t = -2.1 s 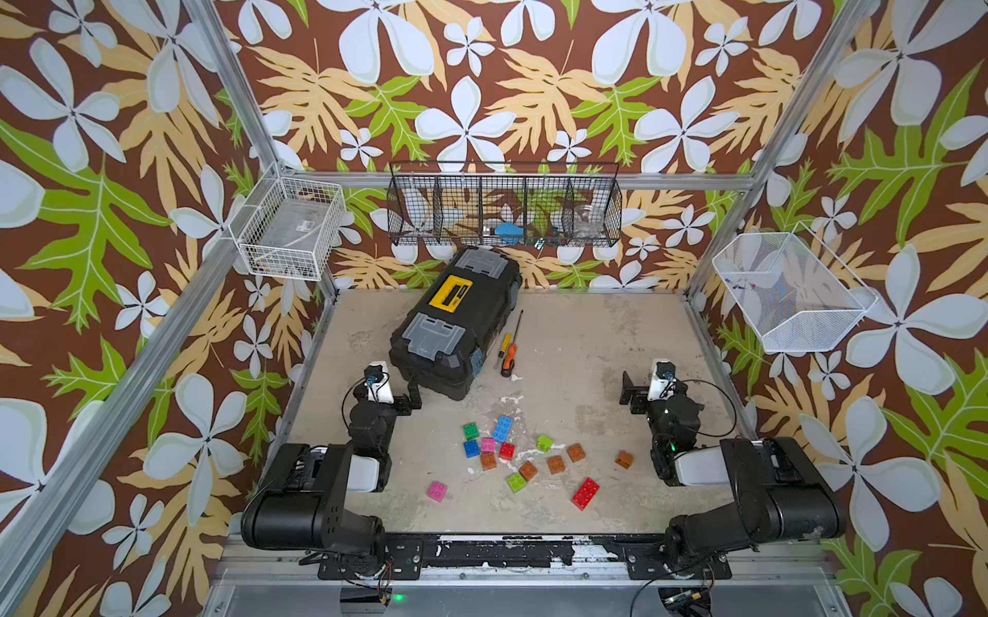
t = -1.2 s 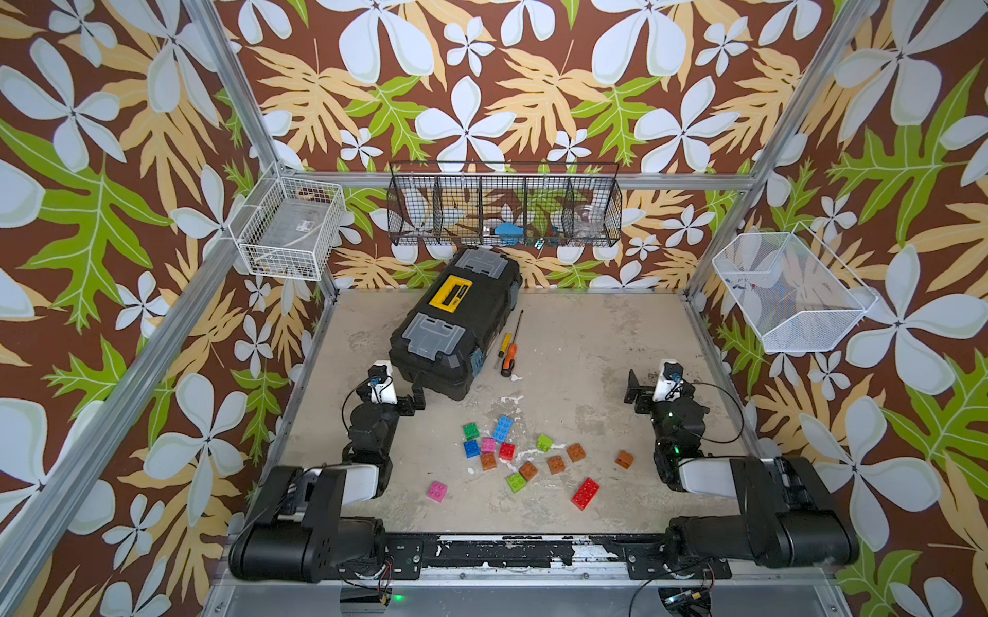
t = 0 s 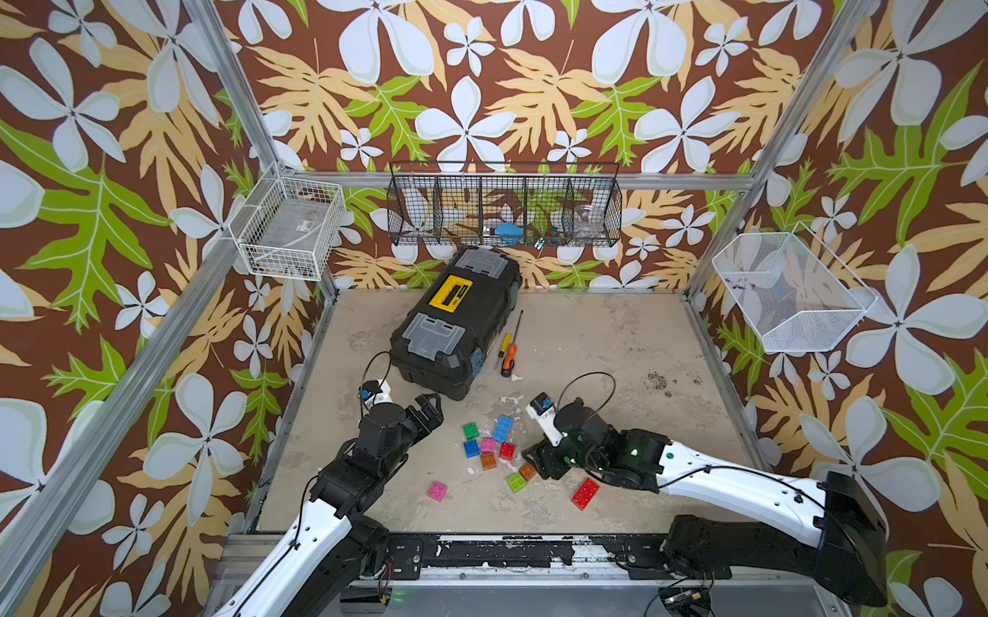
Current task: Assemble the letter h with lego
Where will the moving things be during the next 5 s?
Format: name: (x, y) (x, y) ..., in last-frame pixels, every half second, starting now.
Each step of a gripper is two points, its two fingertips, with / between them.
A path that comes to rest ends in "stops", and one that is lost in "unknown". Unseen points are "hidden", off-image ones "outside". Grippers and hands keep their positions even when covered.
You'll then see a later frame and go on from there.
lime green square brick: (516, 481) hidden hidden hidden hidden hidden hidden (554, 415) stops
robot's left gripper: (409, 417)/(438, 396) (404, 429)/(437, 411) (404, 427)/(437, 410) (404, 427)/(437, 410) (405, 428)/(437, 411) (405, 428)/(438, 411) (424, 437)/(457, 420) (461, 435)/(486, 427) (458, 437)/(474, 432) (469, 429)/(482, 425) (495, 502)/(510, 505)
robot's right gripper: (524, 454)/(544, 437) (513, 496)/(525, 483) (508, 492)/(518, 482) (501, 483)/(517, 469) (495, 479)/(509, 465) (509, 452)/(519, 445) (547, 414)/(561, 411) (555, 394)/(577, 391) (568, 398)/(589, 396) (570, 396)/(591, 394) (569, 410)/(590, 410)

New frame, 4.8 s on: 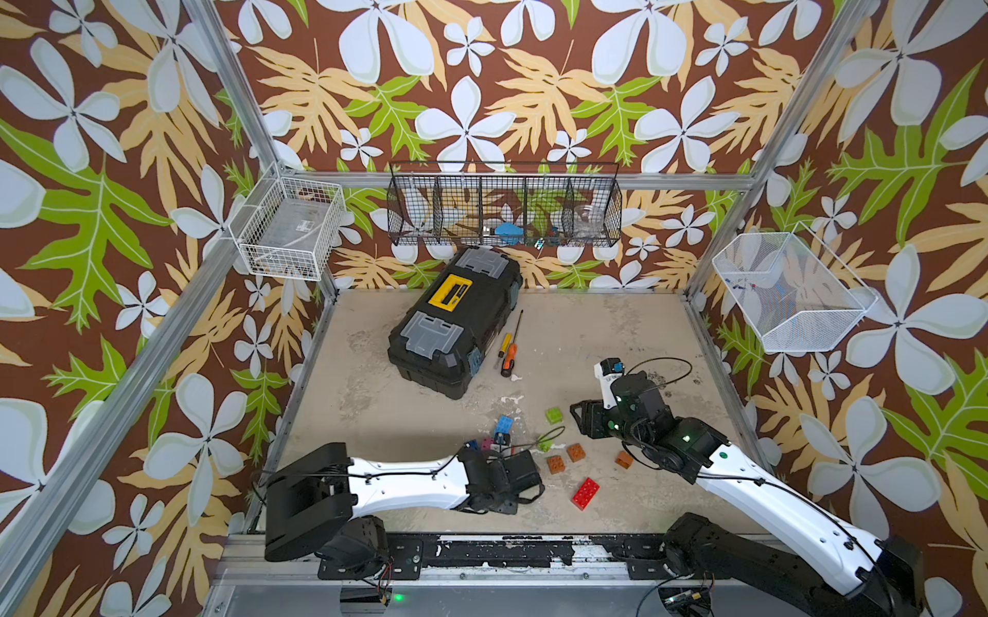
robot's left gripper: (494, 494)/(508, 497) (495, 486)/(525, 491) (411, 426)/(438, 415) (398, 429)/(425, 417) (402, 429)/(428, 415) (403, 429)/(429, 415) (403, 428)/(429, 415) (406, 429)/(432, 416) (417, 430)/(442, 419) stops
robot's right gripper: (571, 408)/(592, 407) (573, 422)/(593, 421) (523, 480)/(542, 472) (495, 500)/(518, 496) (498, 495)/(511, 493) (498, 490)/(516, 486) (503, 485)/(515, 482) (537, 419)/(549, 417) (554, 410)/(564, 406) stops

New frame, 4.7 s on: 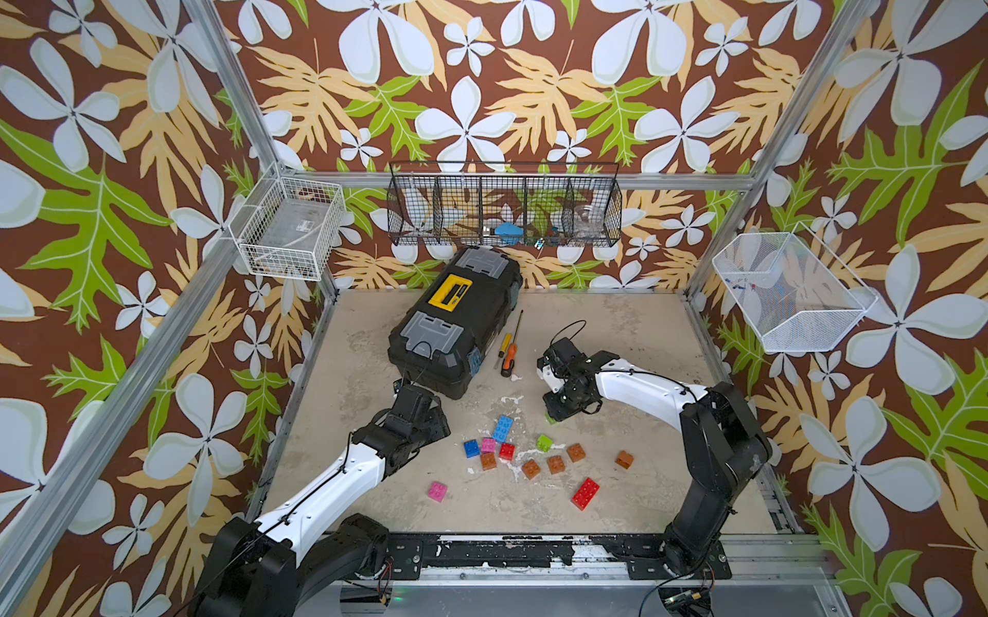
orange square brick: (576, 452) (576, 452) (576, 452) (576, 452) (576, 452) hidden hidden hidden (537, 420) stops
robot's right gripper: (551, 415)/(560, 410) (552, 418)/(561, 414) (553, 399)/(567, 397) (560, 392)/(580, 392) (572, 454)/(591, 450) (570, 449)/(581, 447) (531, 418)/(541, 416) (535, 417)/(553, 414) (553, 464)/(570, 459) (553, 466)/(564, 463) (545, 439)/(556, 436)

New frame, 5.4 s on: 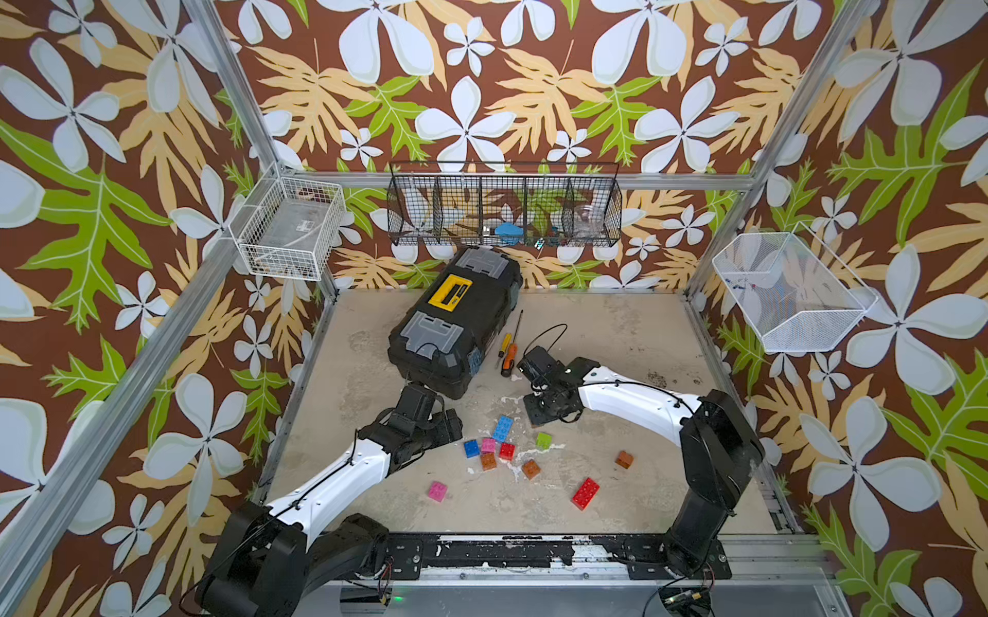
robot's right gripper: (534, 416)/(544, 412) (533, 421)/(543, 418) (531, 417)/(541, 414) (529, 413)/(539, 410) (529, 415)/(538, 412) (522, 401)/(537, 397) (538, 454)/(555, 445) (525, 472)/(541, 461) (526, 465)/(536, 459) (499, 453)/(510, 449) (502, 451)/(509, 441)

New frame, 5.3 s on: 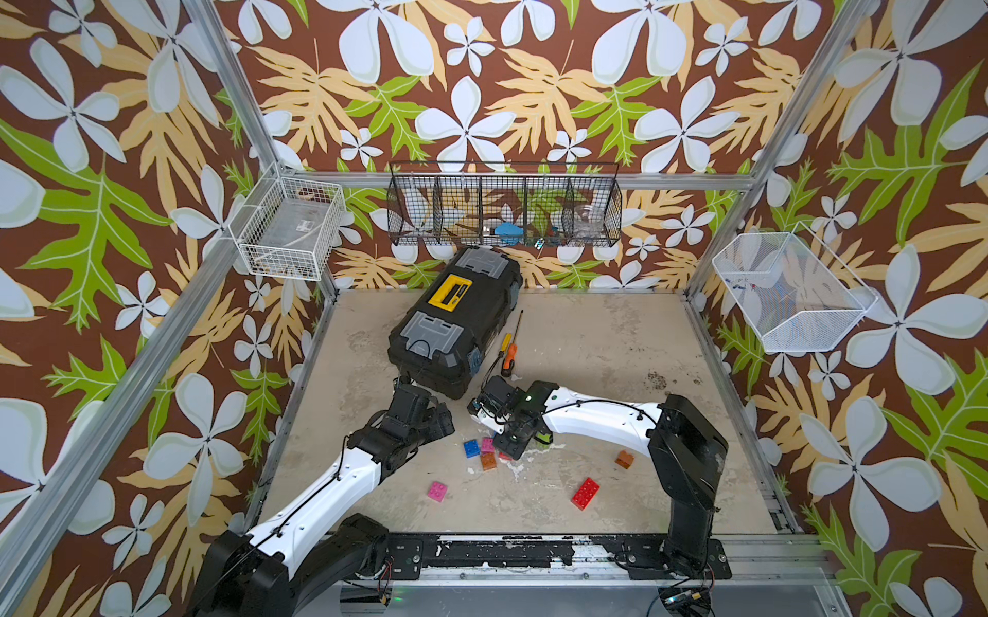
red square brick: (506, 450) (509, 455) (516, 461) (516, 461) (516, 461) hidden hidden hidden hidden (582, 424) (582, 424)
robot's right gripper: (505, 448)/(511, 437) (504, 452)/(509, 442) (511, 457)/(516, 447) (509, 453)/(518, 446) (509, 458)/(519, 453) (512, 460)/(522, 455) (509, 464)/(518, 458) (506, 459)/(516, 453) (568, 403)/(579, 402) (576, 422)/(588, 421) (573, 448)/(602, 445)

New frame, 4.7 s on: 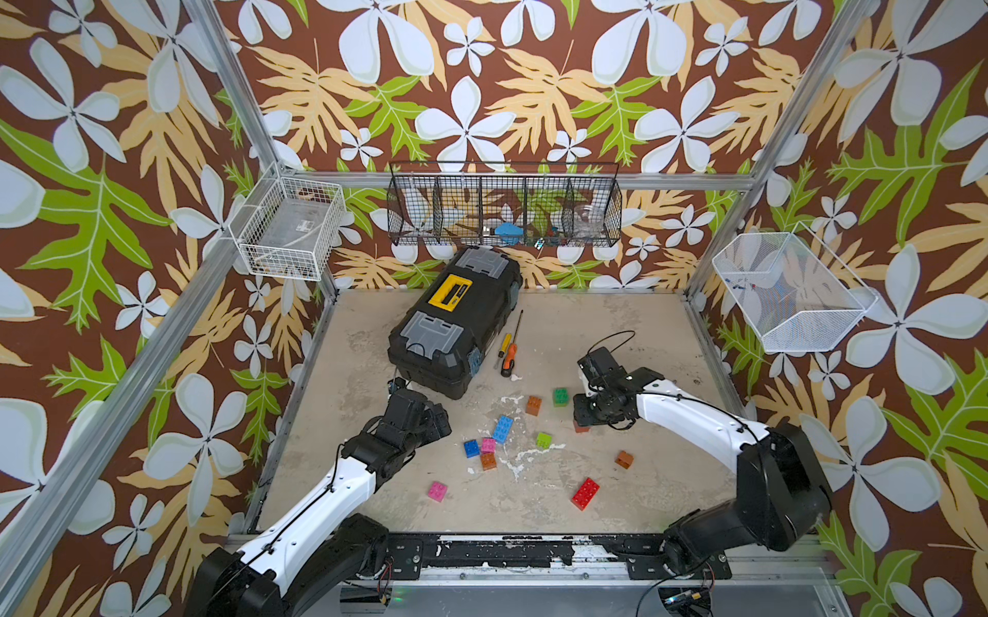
long red brick: (585, 492) (585, 492) (580, 490) (575, 488) (573, 486) (569, 477) (567, 450) stops
robot's right gripper: (576, 417)/(592, 416) (569, 483)/(606, 477) (573, 493)/(608, 492) (564, 481)/(592, 483) (564, 483)/(592, 487) (565, 478)/(576, 478) (558, 447)/(569, 439) (560, 416)/(584, 406) (572, 426)/(592, 420) (578, 420)/(589, 417) (567, 431)/(578, 426)

